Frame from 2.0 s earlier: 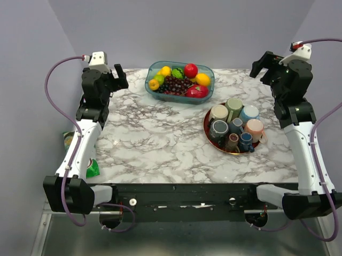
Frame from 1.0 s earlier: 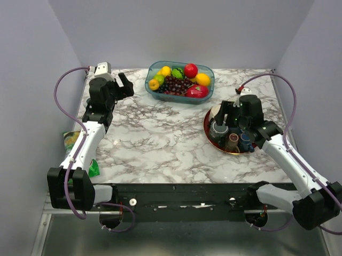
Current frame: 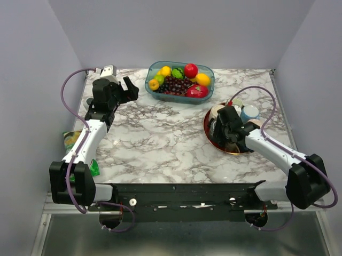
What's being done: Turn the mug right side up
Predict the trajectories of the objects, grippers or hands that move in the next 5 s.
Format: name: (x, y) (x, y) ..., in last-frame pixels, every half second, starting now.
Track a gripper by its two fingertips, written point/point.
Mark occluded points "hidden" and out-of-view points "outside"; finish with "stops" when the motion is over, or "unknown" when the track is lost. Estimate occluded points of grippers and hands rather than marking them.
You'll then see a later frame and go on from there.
large dark grey mug: (219, 131) (219, 131) (220, 128) (222, 119) (215, 87) (194, 63) (189, 57) (189, 53) (191, 54) (187, 65) (152, 92)
robot's left gripper: (122, 91)/(138, 88) (123, 93)/(139, 90) (121, 94)/(137, 92) (122, 90)/(137, 86) (142, 82)/(152, 79) (184, 81)/(185, 80) (191, 77)/(191, 76) (191, 73)/(190, 72) (191, 72)/(191, 72) (181, 77)/(182, 77) (149, 100)/(152, 100)
robot's right gripper: (215, 134)/(224, 136) (218, 138)/(223, 139) (221, 138)/(221, 138) (224, 128)/(225, 128) (216, 98)/(217, 98) (195, 78)/(196, 78) (191, 73)/(191, 73) (191, 71)/(191, 71) (189, 72)/(193, 71) (188, 78)/(199, 79) (196, 84)/(211, 88)

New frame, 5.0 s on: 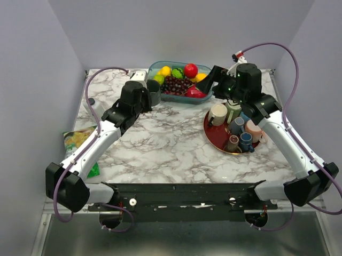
large dark grey mug: (151, 93) (139, 109) (131, 114) stops
robot's left gripper: (149, 100)/(152, 100) (138, 117)/(140, 117) (131, 118)/(133, 118) (131, 120)/(135, 119) (122, 117)/(139, 114) (126, 100)/(143, 96) (127, 92)/(144, 89) (130, 91)/(146, 90) (132, 93)/(149, 92) (133, 94)/(149, 93) (135, 95)/(151, 94)
robot's right gripper: (197, 85)/(211, 88) (198, 93)/(214, 97) (201, 103)/(218, 106) (204, 105)/(221, 109) (211, 115)/(228, 119) (224, 136)/(242, 139) (216, 124)/(233, 129) (211, 116)/(224, 122) (211, 117)/(219, 120) (215, 120)/(215, 120) (217, 120)/(217, 120)

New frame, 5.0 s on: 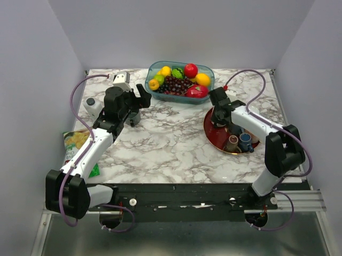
cream mug with black handle: (220, 116) (219, 102) (205, 65) (197, 52) (199, 52) (198, 58) (195, 58) (194, 60) (194, 64) stops
robot's left gripper: (135, 95)/(151, 94) (146, 96)/(160, 95) (175, 85)/(182, 86) (189, 68)/(185, 65) (194, 70)/(188, 64) (193, 80)/(188, 72) (197, 79)/(189, 68) (196, 77)/(188, 66) (192, 80)/(187, 72) (191, 79)/(188, 74) (190, 76)/(189, 75)
robot's right gripper: (217, 120)/(217, 120) (218, 109)/(218, 109) (204, 75)/(204, 75) (195, 62)/(195, 62) (194, 60)/(194, 60) (193, 63)/(193, 63) (189, 65)/(189, 65) (188, 69)/(188, 69) (191, 76)/(191, 76) (194, 80)/(194, 80) (195, 80)/(195, 80)

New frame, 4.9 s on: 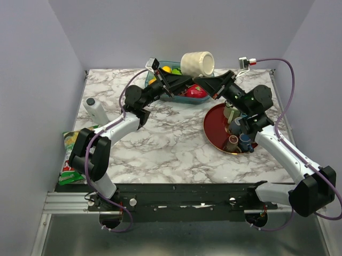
cream mug with black handle: (197, 65) (195, 61) (194, 60) (179, 74) (160, 99) (151, 113) stops
robot's left gripper: (190, 77)/(189, 75) (190, 75)/(189, 74) (187, 72)/(186, 71) (175, 84)/(176, 83) (156, 107)/(158, 107) (150, 119)/(152, 119) (150, 120)/(152, 120) (145, 118)/(159, 119) (144, 110)/(161, 111) stops
robot's right gripper: (194, 80)/(194, 80) (195, 79)/(195, 79) (188, 86)/(192, 88) (198, 91)/(209, 97) (204, 98)/(219, 104) (205, 101)/(220, 108) (207, 106)/(222, 113) (215, 108)/(231, 115) (225, 105)/(240, 110) (224, 115)/(240, 118) (226, 110)/(241, 113)

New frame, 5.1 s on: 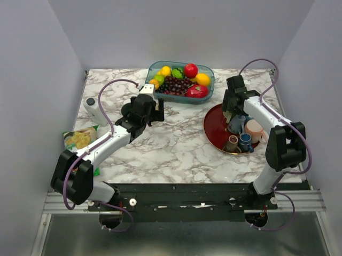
light green mug: (232, 110) (232, 110) (232, 109) (232, 109) (232, 109) (231, 109) (231, 108) (232, 93) (224, 67) (210, 45) (202, 48)
robot's left gripper: (145, 110)/(162, 111) (146, 110)/(163, 111) (146, 110)/(163, 111) (146, 110)/(163, 111) (147, 111)/(163, 111) (146, 112)/(163, 113) (146, 112)/(163, 113) (153, 113)/(169, 115) (173, 85)/(187, 88) (189, 71)/(196, 77) (195, 68)/(197, 72)
robot's right gripper: (226, 111)/(241, 114) (227, 113)/(241, 116) (225, 108)/(238, 111) (228, 107)/(241, 111) (224, 111)/(237, 114) (224, 114)/(232, 116) (228, 115)/(229, 115) (229, 105)/(230, 105) (215, 76)/(217, 77) (208, 61)/(208, 61) (201, 65)/(201, 65)

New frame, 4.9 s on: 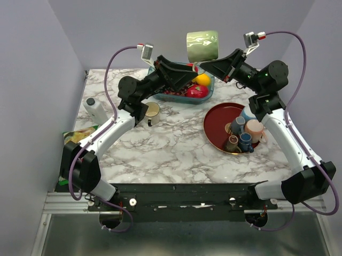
light green mug: (203, 47) (200, 50) (198, 51) (196, 61) (180, 84) (172, 104) (170, 111) stops
small brown mug: (232, 143) (232, 143) (232, 143) (232, 143) (232, 143) (232, 143) (232, 143) (232, 143) (232, 143) (231, 143) (227, 138)
robot's left gripper: (194, 67)/(197, 72) (196, 67)/(197, 70) (197, 70)/(198, 70) (195, 75)/(195, 75) (176, 97)/(177, 97) (168, 114)/(169, 114) (167, 119)/(169, 119) (165, 119)/(169, 120) (161, 114)/(174, 117) (161, 101)/(179, 104) (162, 101)/(179, 104)
robot's right gripper: (201, 64)/(201, 64) (199, 68)/(199, 68) (197, 68)/(197, 68) (194, 73)/(198, 73) (207, 92)/(221, 98) (214, 104)/(231, 111) (216, 112)/(233, 119) (220, 122)/(238, 129) (221, 132)/(239, 138) (218, 138)/(235, 145) (212, 136)/(228, 142)

